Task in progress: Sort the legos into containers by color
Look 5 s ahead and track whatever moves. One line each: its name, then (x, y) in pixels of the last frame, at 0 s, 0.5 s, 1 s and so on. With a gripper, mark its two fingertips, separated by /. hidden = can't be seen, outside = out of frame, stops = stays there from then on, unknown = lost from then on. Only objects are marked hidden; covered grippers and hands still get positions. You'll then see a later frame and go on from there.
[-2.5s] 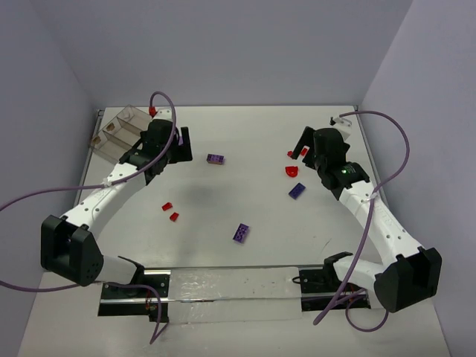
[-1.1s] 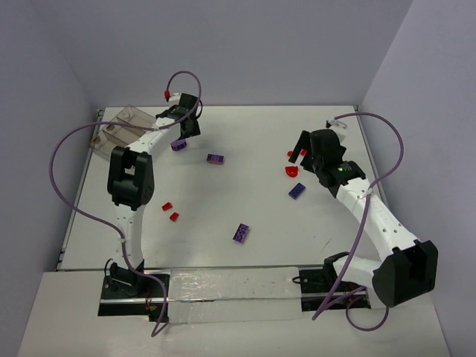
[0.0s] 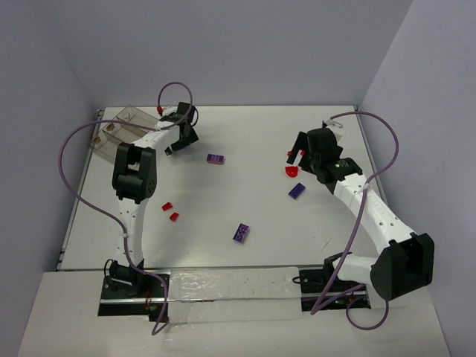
rounded purple lego: (178, 145) (179, 145) (182, 144) hidden hidden (128, 132) (136, 139) stops
robot's left gripper: (170, 152)/(188, 144) (172, 146)/(187, 141) (175, 140)/(189, 136) (147, 107)/(163, 100) (127, 121)/(142, 112) (121, 136)/(135, 127) (124, 140)/(143, 128) (185, 138)/(208, 139) (202, 152)/(223, 158) (204, 155)/(224, 160) (205, 156)/(224, 160)

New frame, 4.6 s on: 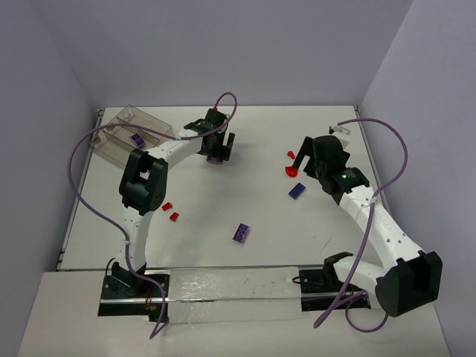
purple lego with tan edge: (216, 159) (214, 159) (210, 157) (141, 113) (126, 129) (122, 129) (127, 136) stops
robot's left gripper: (204, 154)/(225, 159) (205, 156)/(223, 160) (203, 154)/(218, 156) (134, 115)/(150, 108) (118, 132)/(131, 122) (113, 133)/(125, 123) (113, 129)/(132, 117) (179, 156)/(204, 156) (222, 218)/(245, 228) (235, 231)/(255, 240) (235, 233)/(244, 238)

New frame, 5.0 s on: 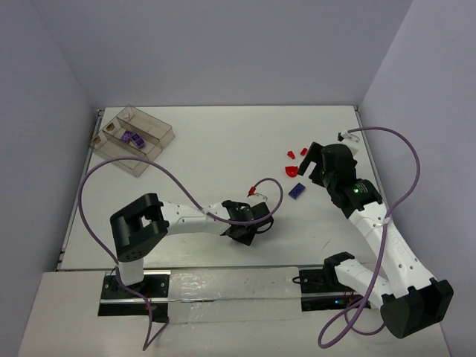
long studded purple lego: hidden hidden hidden (146, 141) (150, 147) hidden (153, 151) (153, 151) (153, 151) hidden hidden
small red lego: hidden hidden (167, 206) (167, 206) (167, 206) (167, 206) (167, 206) (167, 206) (168, 199) (168, 185) (164, 164)
robot's left gripper: (234, 233)/(245, 238) (224, 206)/(232, 208) (156, 133)/(163, 130) (140, 145)/(147, 141) (136, 147)/(153, 138) (153, 153)/(173, 147) (158, 208)/(179, 199) (161, 210)/(176, 200) (164, 208)/(171, 203) (164, 193)/(171, 190) (146, 145)/(153, 141)

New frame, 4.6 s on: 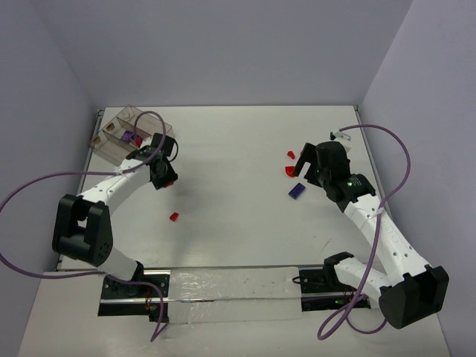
small red lego: (168, 183) (163, 161) (158, 139) (154, 130) (150, 126) (155, 133) stops
small red lego: (174, 216) (174, 216) (174, 216) (174, 216) (174, 216) (174, 216) (174, 216) (174, 216) (175, 217) (178, 212) (174, 180)
robot's left gripper: (164, 185)/(171, 181) (145, 143)/(152, 139) (151, 132)/(157, 128) (152, 133)/(158, 129) (144, 128)/(153, 123) (143, 126)/(156, 119) (160, 166)/(184, 162) (166, 208)/(187, 204) (171, 218)/(187, 213) (178, 215)/(182, 214) (171, 165)/(173, 164)

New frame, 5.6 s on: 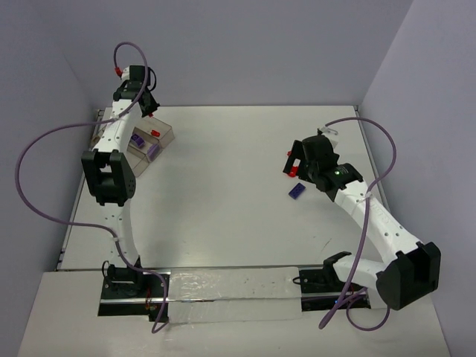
small red lego: (150, 114) (151, 122) (159, 130) hidden hidden hidden (159, 130) (159, 130) hidden hidden (159, 130)
dark blue lego: (297, 191) (297, 191) (297, 191) (297, 191) (295, 190) (292, 189) (251, 190) (211, 196) (205, 199) stops
robot's left gripper: (148, 113)/(150, 112) (146, 119)/(148, 118) (140, 123)/(153, 117) (168, 127)/(193, 121) (170, 144)/(195, 138) (169, 144)/(194, 139) (154, 153)/(178, 145) (127, 157)/(151, 143) (134, 164)/(157, 151) (185, 190)/(208, 180) (196, 203)/(214, 194)
robot's right gripper: (288, 166)/(313, 174) (287, 163)/(312, 171) (290, 163)/(315, 171) (296, 186)/(319, 197) (287, 188)/(303, 197) (291, 185)/(299, 189) (245, 183)/(254, 184) (199, 195)/(208, 193) (196, 195)/(216, 189) (275, 165)/(299, 171) (285, 163)/(309, 170)

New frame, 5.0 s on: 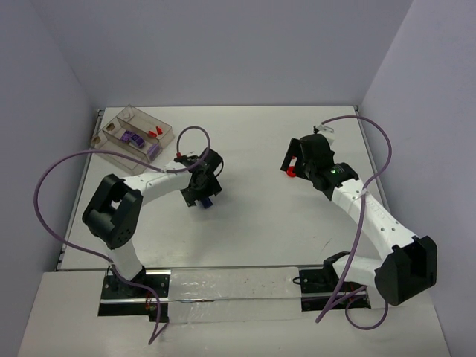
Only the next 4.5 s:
dark blue lego: (205, 199) (202, 198) (152, 165) (119, 149) (123, 155) (127, 158) (127, 158) hidden hidden hidden
robot's left gripper: (196, 204)/(214, 195) (203, 201)/(207, 199) (140, 158)/(145, 154) (113, 148)/(117, 144) (113, 156)/(123, 147) (113, 145)/(127, 132) (171, 148)/(193, 140) (179, 153)/(201, 145) stops
robot's right gripper: (285, 163)/(309, 170) (285, 163)/(309, 170) (284, 163)/(308, 170) (283, 164)/(306, 171) (283, 165)/(306, 172) (287, 165)/(311, 172) (292, 161)/(315, 170) (281, 161)/(303, 166) (278, 168)/(299, 171) (282, 169)/(295, 171)

